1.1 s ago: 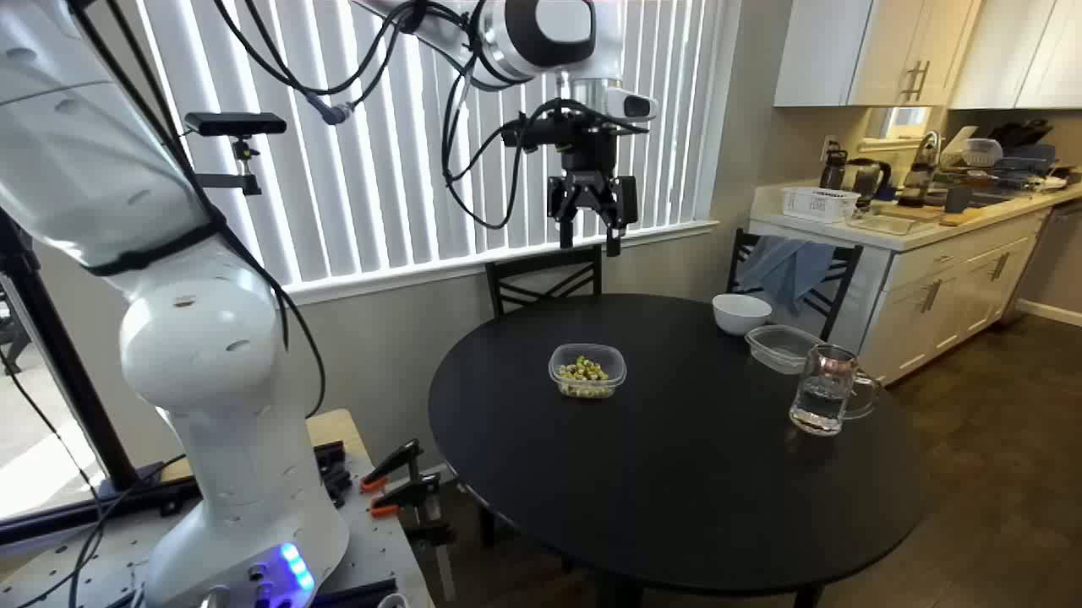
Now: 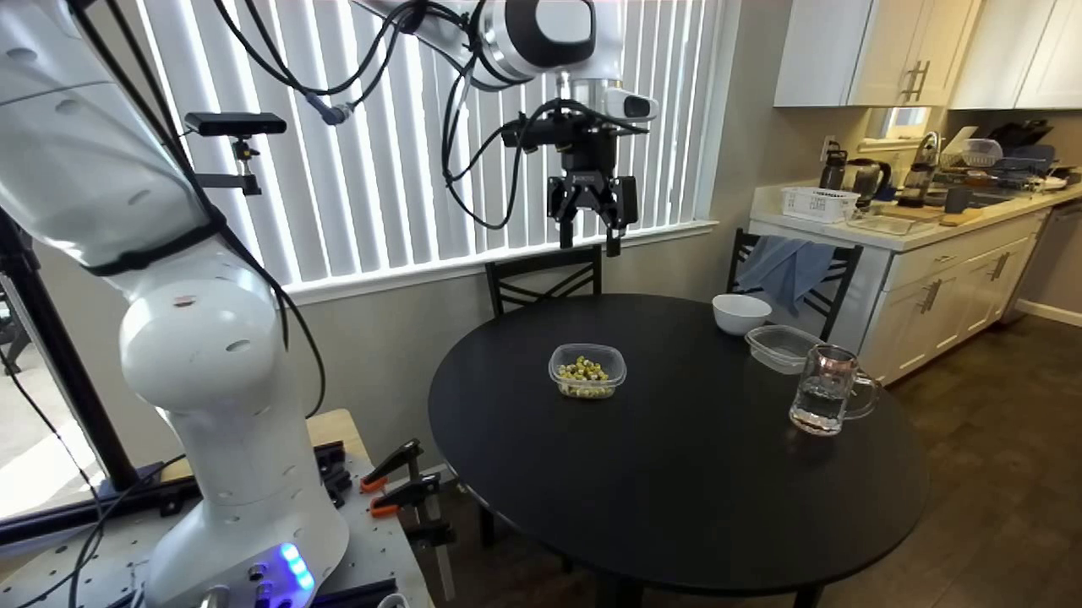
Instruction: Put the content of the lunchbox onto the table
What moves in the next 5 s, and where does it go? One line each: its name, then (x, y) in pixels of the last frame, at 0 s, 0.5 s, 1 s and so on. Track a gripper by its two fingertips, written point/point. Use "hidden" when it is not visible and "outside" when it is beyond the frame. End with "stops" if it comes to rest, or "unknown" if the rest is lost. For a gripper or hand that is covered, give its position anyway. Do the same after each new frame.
gripper: (612, 256)/(570, 249) (607, 296)/(564, 278) (599, 358)/(567, 335) (598, 408)/(579, 384) (618, 423)/(605, 397) (615, 386)/(600, 363) (608, 394)/(591, 373) (600, 413)/(585, 393) (608, 406)/(591, 385) (617, 388)/(601, 367) (610, 373)/(593, 353)

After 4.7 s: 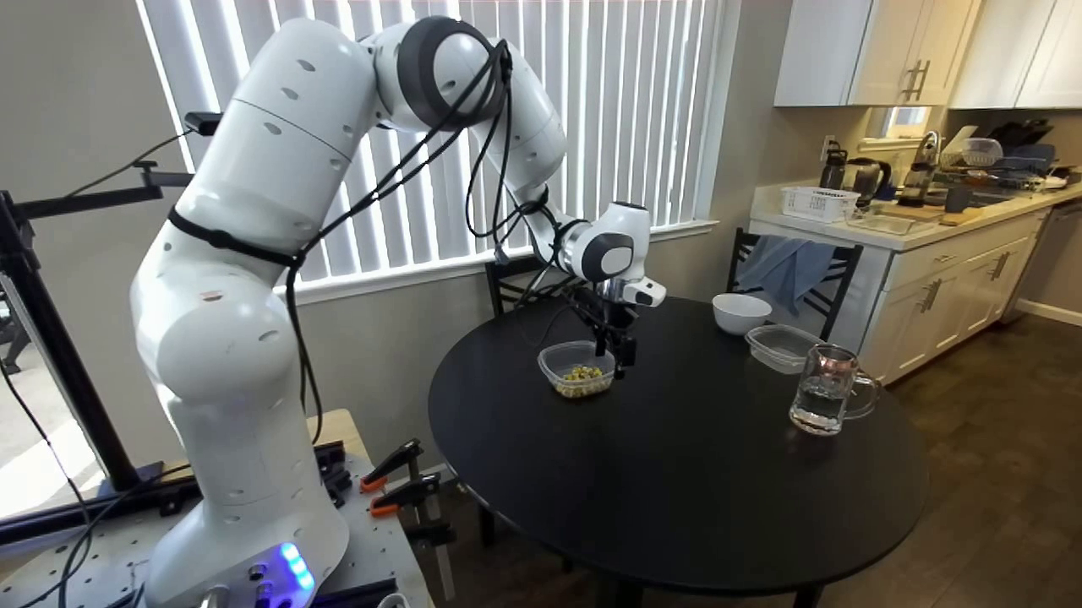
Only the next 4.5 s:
clear plastic lunchbox: (578, 368) (578, 368) (578, 368) (578, 370) (588, 373) (614, 386) (617, 386) (645, 381) (670, 358) (684, 327)
yellow wrapped candies: (582, 380) (582, 380) (582, 380) (580, 382) (590, 383) (617, 393) (622, 392) (646, 393) (655, 385) (634, 392)
gripper: (618, 378)/(601, 357) (605, 377)/(588, 357) (613, 386)/(596, 366) (593, 390)/(584, 379) (601, 393)/(599, 390) (641, 384)/(639, 383) (643, 369)/(641, 369) (663, 350)/(661, 351) (677, 323)/(676, 325) (671, 288)/(671, 290)

